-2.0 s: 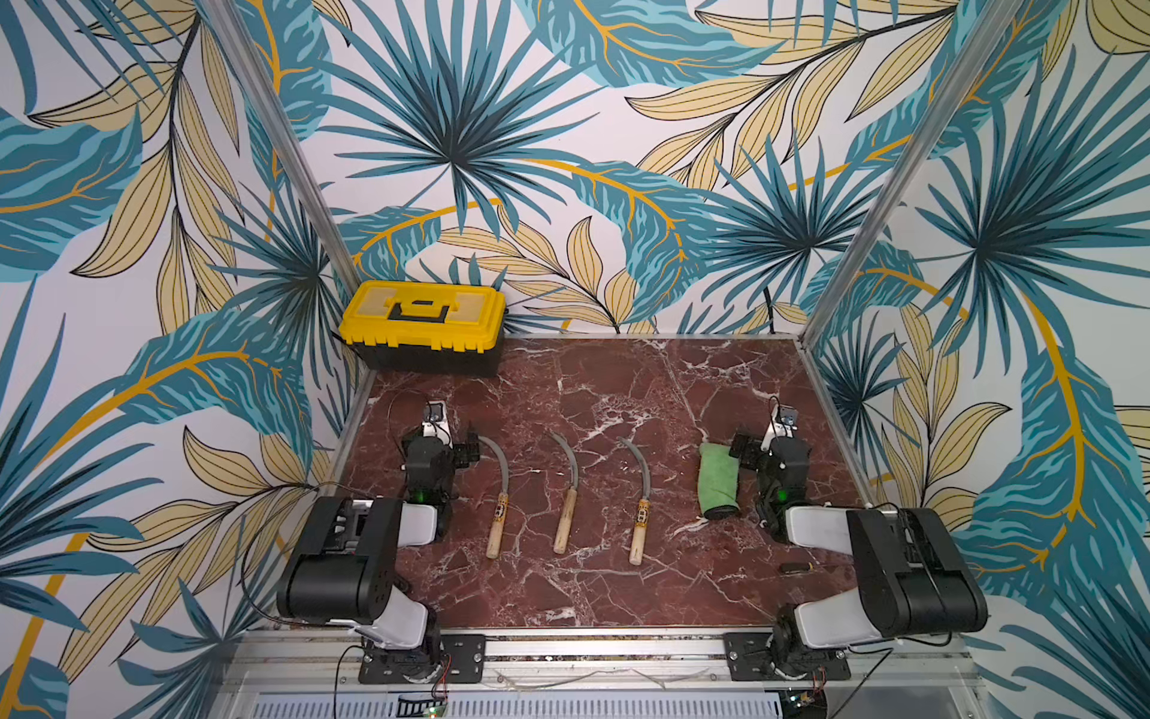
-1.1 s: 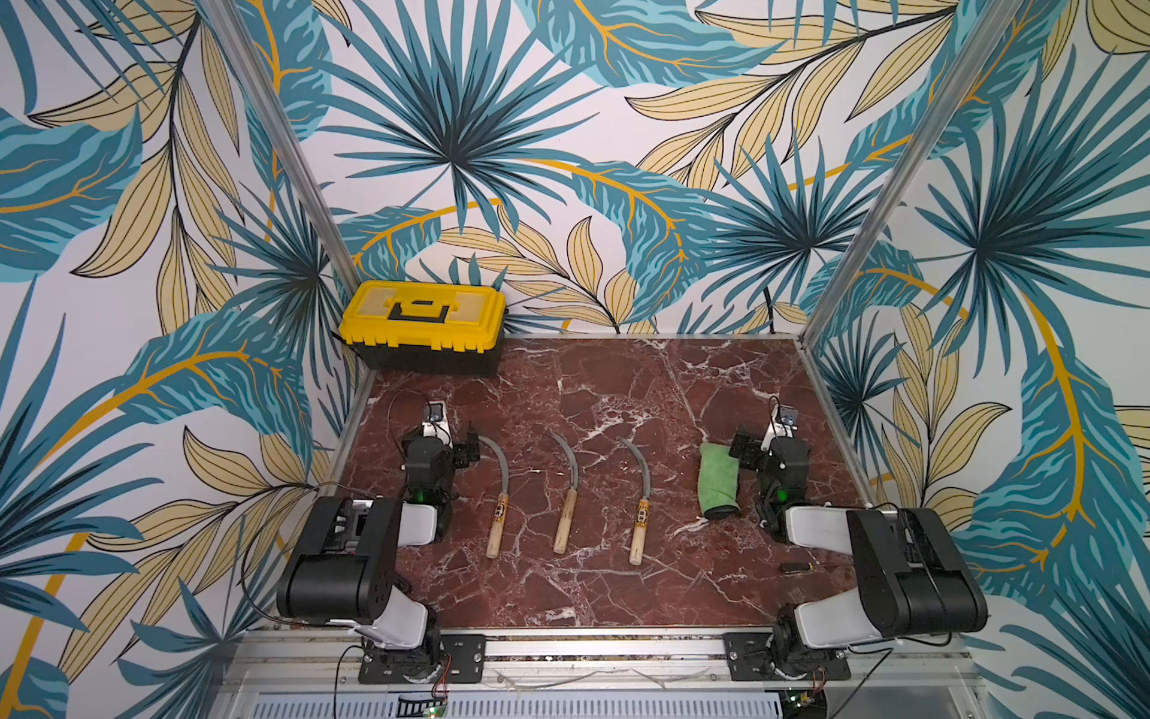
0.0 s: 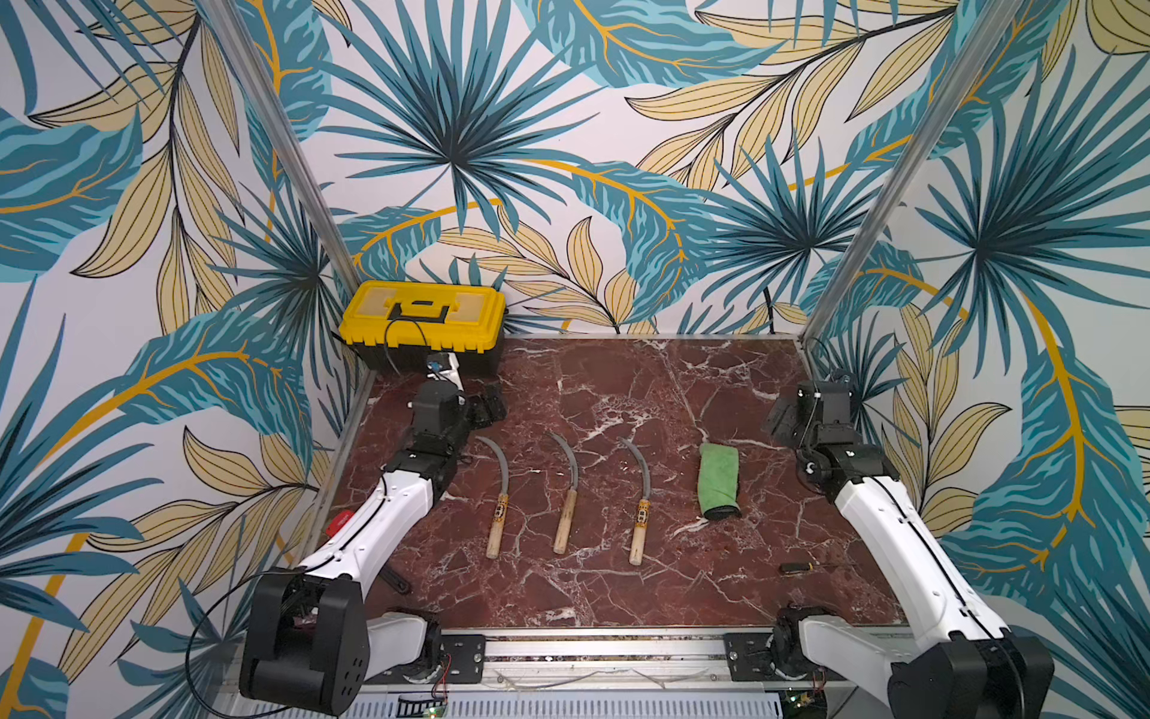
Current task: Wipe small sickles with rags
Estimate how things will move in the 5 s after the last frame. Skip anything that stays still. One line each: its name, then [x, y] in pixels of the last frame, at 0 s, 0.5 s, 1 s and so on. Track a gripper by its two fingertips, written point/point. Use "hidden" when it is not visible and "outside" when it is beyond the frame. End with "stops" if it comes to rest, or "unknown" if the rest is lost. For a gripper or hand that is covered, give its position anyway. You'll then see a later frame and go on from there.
robot's left gripper: [455, 394]/[498, 384] [506, 439]/[551, 437] [537, 471]/[582, 475] [550, 481]/[595, 488] [552, 482]/[597, 489] [560, 490]/[603, 498] [584, 503]/[626, 518] [605, 533]/[634, 547] [620, 535]/[643, 547] [624, 544]/[640, 553] [630, 543]/[639, 549]
robot's right gripper: [781, 411]/[832, 434] [735, 459]/[784, 473] [718, 476]/[756, 486] [706, 470]/[741, 478] [704, 476]/[738, 484] [704, 475]/[718, 479] [710, 471]/[719, 474] [721, 467]/[731, 470] stops

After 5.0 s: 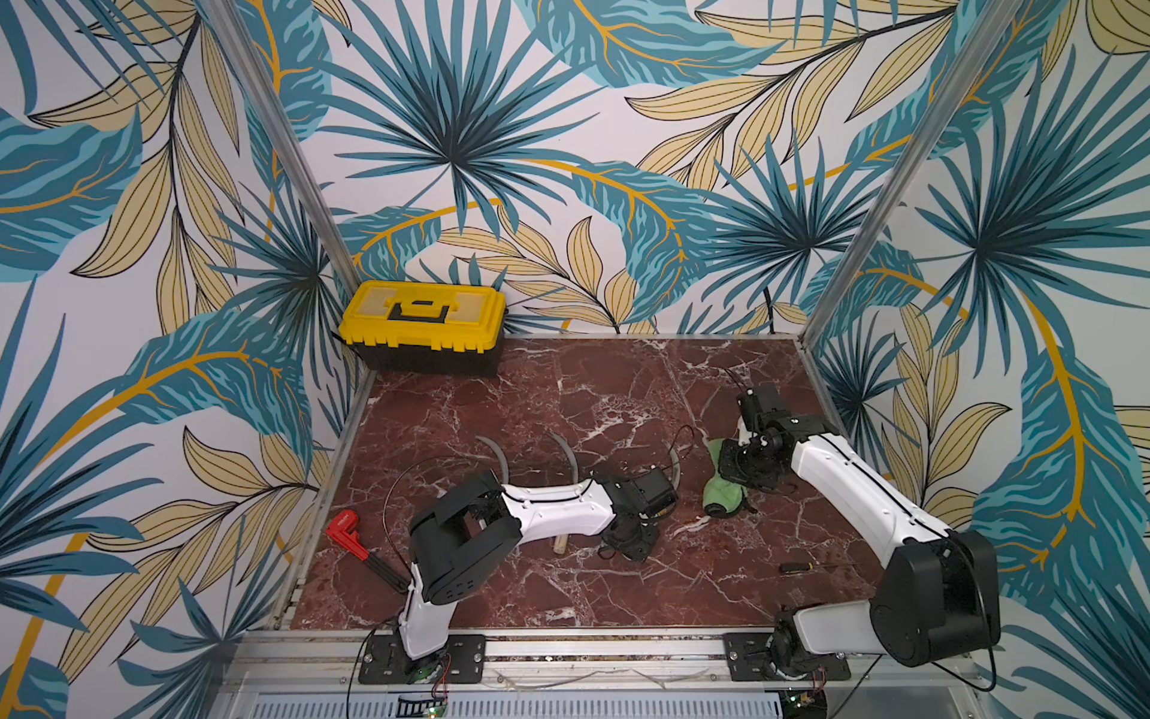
small sickle with wooden handle: [654, 496] [668, 472] [680, 462] [681, 462] [681, 464] [681, 464] [678, 467] [676, 469] stops
green rag: [724, 478] [724, 474] [726, 473] [726, 473] [728, 475] [722, 474] [692, 468] stops
robot's left gripper: [630, 543]/[639, 549] [642, 501]/[650, 506] [649, 490]/[660, 499] [640, 487]/[654, 499] [636, 488]/[654, 504] [645, 494]/[650, 498] stops
robot's right gripper: [723, 475]/[733, 478] [725, 470]/[735, 473] [725, 468]/[736, 472] [725, 469]/[735, 473] [727, 470]/[738, 474] [722, 469]/[733, 472] [687, 467]/[696, 470] [663, 474]/[672, 475] [665, 474]/[672, 475] [684, 464]/[692, 465] [690, 455]/[698, 455]

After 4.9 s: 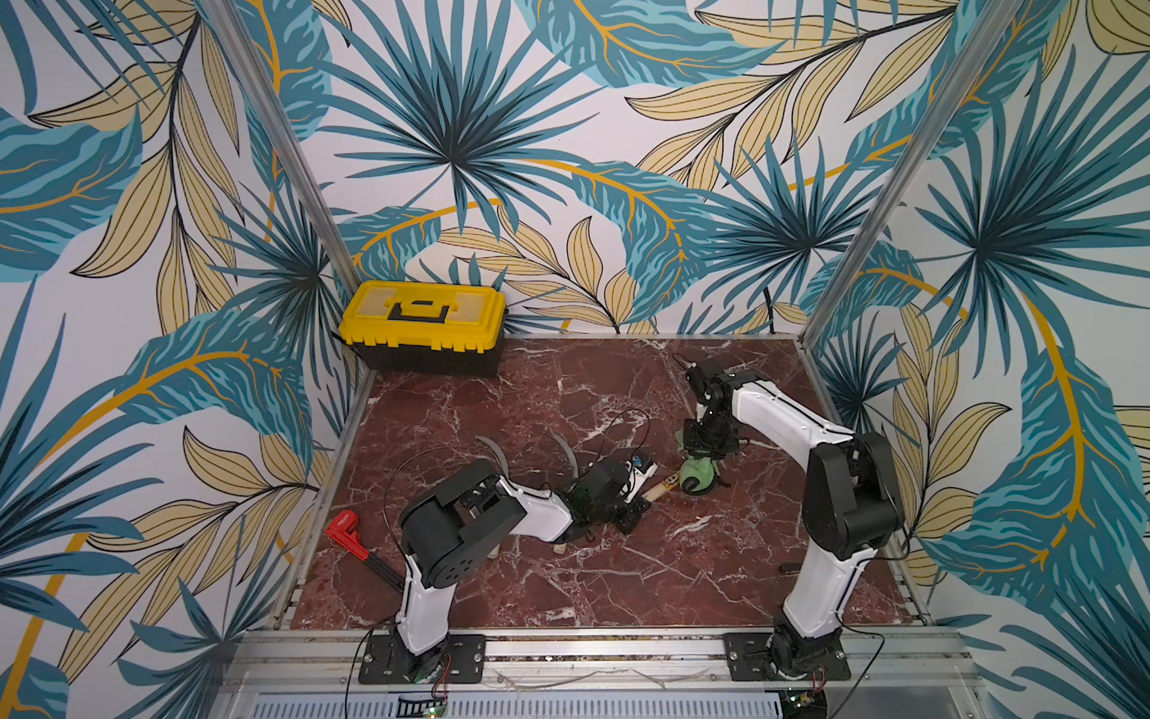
green rag: [697, 464] [668, 482] [668, 482] [686, 472] [678, 476] [683, 473] [688, 470] [700, 475] [713, 479] [712, 465] [708, 445]
robot's left gripper: [641, 498]/[647, 504] [640, 499]/[647, 505] [640, 499]/[646, 505] [639, 499]/[645, 505] [638, 500]/[644, 506] [638, 501]/[644, 506] [633, 504]/[639, 509] [627, 501]/[640, 513] [654, 475]/[666, 487] [647, 489]/[656, 499] [647, 491]/[652, 497]
robot's right gripper: [696, 458]/[703, 458] [664, 483]/[671, 484] [666, 481]/[673, 482] [695, 468]/[702, 469] [670, 476]/[677, 477] [664, 482]/[671, 483] [687, 466]/[694, 467] [700, 468]/[708, 470] [712, 478]/[721, 480] [718, 472]/[726, 476] [720, 435]/[727, 438]

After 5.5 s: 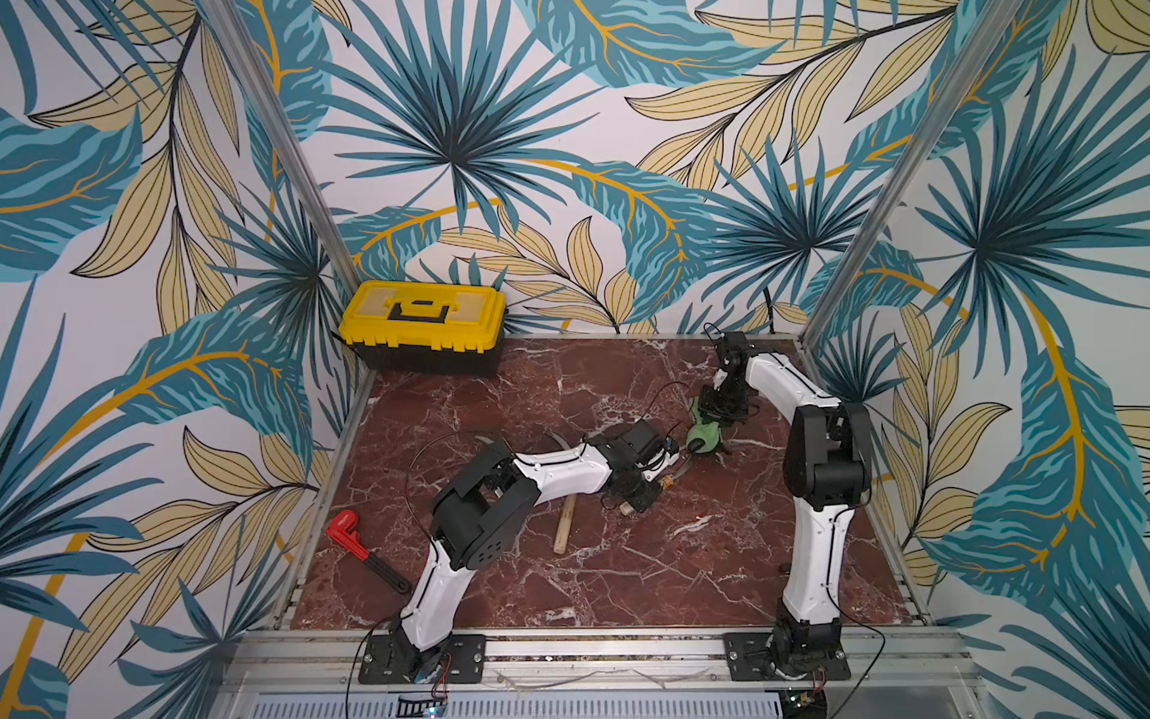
green rag: [704, 426] [701, 436] [695, 459] [700, 434] [697, 456] [693, 475] [689, 477] [686, 475] [684, 473] [695, 472] [715, 471]
robot's right gripper: [704, 424]/[711, 426] [700, 434]/[705, 435] [689, 471]/[695, 471] [703, 420]/[708, 421] [698, 433]/[703, 434] [691, 479]/[697, 479] [701, 422]/[706, 423] [696, 440]/[702, 441] [679, 474]/[684, 475] [698, 449]/[704, 450] [718, 467]/[724, 469]

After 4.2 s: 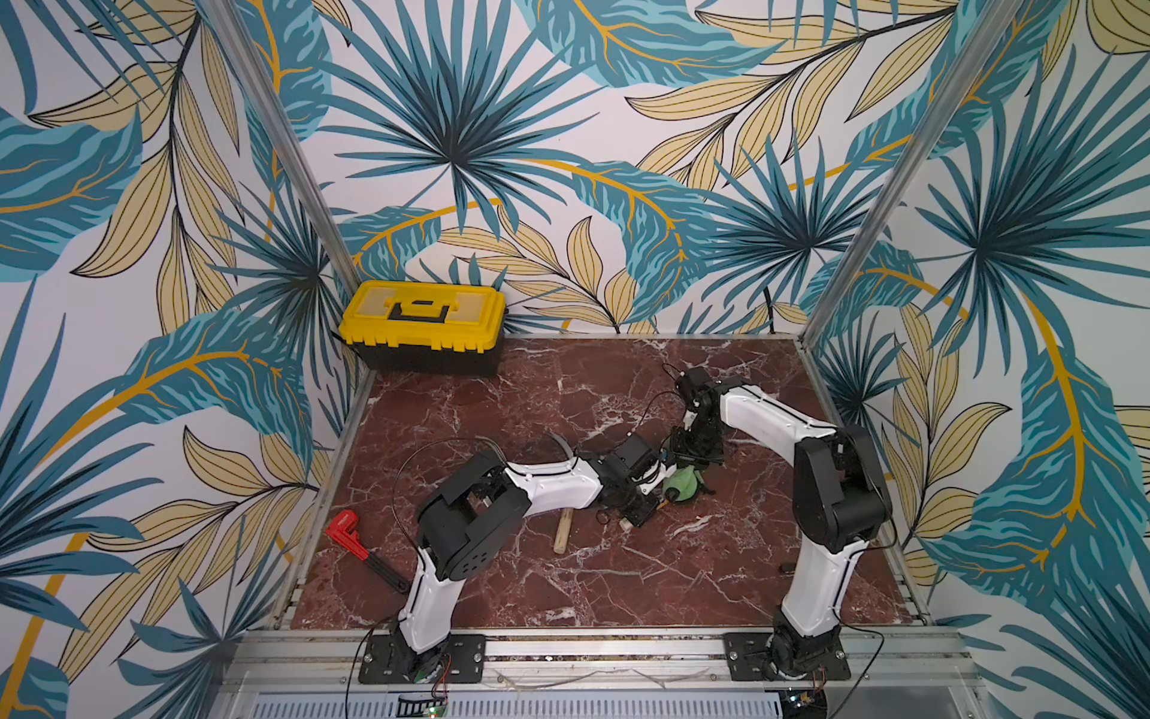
small sickle with wooden handle: [665, 489] [666, 488] [667, 487] [668, 488] [665, 476] [668, 431] [671, 407] [675, 403] [671, 396] [673, 390] [666, 402]
green rag: [683, 473] [703, 472] [721, 472] [722, 479] [722, 470] [714, 448] [706, 426] [699, 407] [686, 426] [681, 462] [698, 428]
robot's left gripper: [646, 507]/[653, 512] [647, 494]/[659, 505] [647, 493]/[659, 504] [654, 506]/[658, 510] [650, 490]/[656, 495] [662, 436]/[668, 437] [674, 422]/[678, 421] [678, 416]/[679, 414] [672, 408]/[674, 407] [674, 400]/[675, 398] [666, 416]/[668, 414]
robot's right gripper: [679, 468]/[685, 469] [713, 455]/[719, 457] [722, 470]/[728, 472] [723, 480]/[728, 482] [724, 469]/[729, 472] [711, 448]/[715, 451] [703, 404]/[707, 407] [688, 402]/[692, 404] [672, 419]/[677, 420] [672, 461]/[677, 462] [690, 418]/[695, 420]

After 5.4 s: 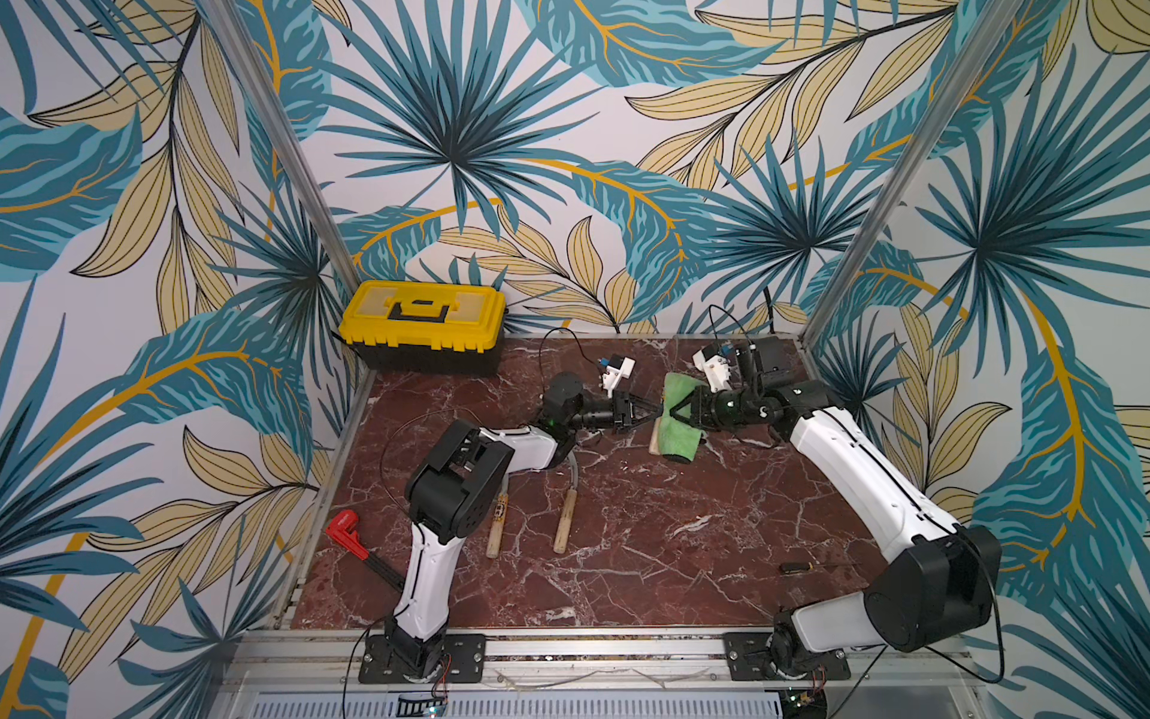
green rag: [679, 417] [672, 448] [687, 434] [692, 427] [688, 455] [693, 478] [696, 490] stops
robot's right gripper: [670, 414]/[675, 415] [650, 451]/[654, 452] [688, 431]/[692, 433] [675, 405]/[679, 407] [675, 453]/[679, 454] [691, 480]/[699, 483] [685, 486]/[707, 493] [699, 476]/[731, 486] [687, 431]/[714, 445] [658, 393]/[678, 407] [651, 397]/[658, 402]

